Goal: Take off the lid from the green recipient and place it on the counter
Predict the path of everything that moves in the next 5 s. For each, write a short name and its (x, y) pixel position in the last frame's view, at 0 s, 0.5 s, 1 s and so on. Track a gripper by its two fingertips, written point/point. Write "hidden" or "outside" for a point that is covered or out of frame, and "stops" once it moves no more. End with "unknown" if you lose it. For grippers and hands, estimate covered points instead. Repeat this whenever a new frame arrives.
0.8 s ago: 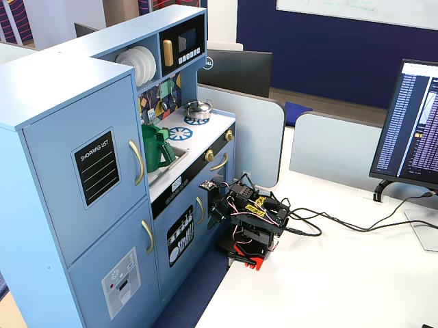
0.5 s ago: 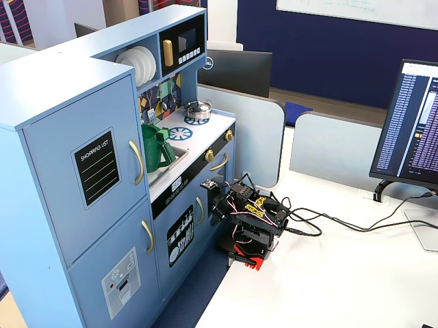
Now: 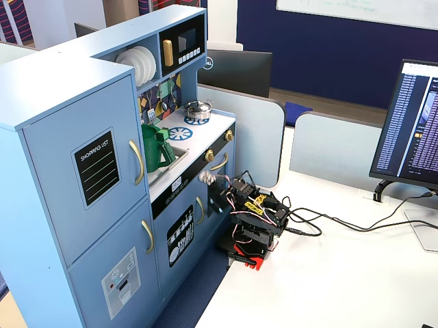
green lid: (151, 133) (151, 133) (151, 133) (151, 133) (151, 133) (151, 133) (155, 125) (161, 115) (170, 123) (178, 130) (187, 138)
black robot gripper: (208, 216)/(210, 213) (180, 167)/(188, 159) (167, 152)/(180, 139) (158, 143)/(170, 130) (157, 140)/(167, 129) (156, 137)/(164, 129) (161, 128)/(169, 120) (169, 118)/(177, 109) (175, 125)/(185, 117) (181, 132)/(192, 125) (187, 139)/(199, 133)

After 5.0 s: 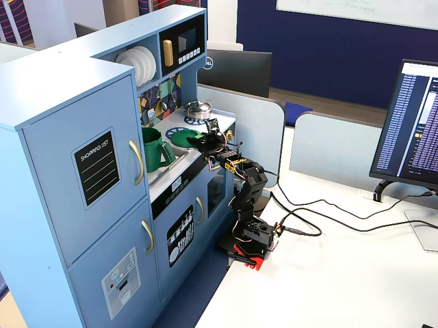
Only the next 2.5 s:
black robot gripper: (187, 139)/(199, 133) (207, 167)/(211, 163) (202, 203)/(205, 200) (201, 226)/(203, 225) (209, 228)/(211, 228) (209, 228)/(211, 228)

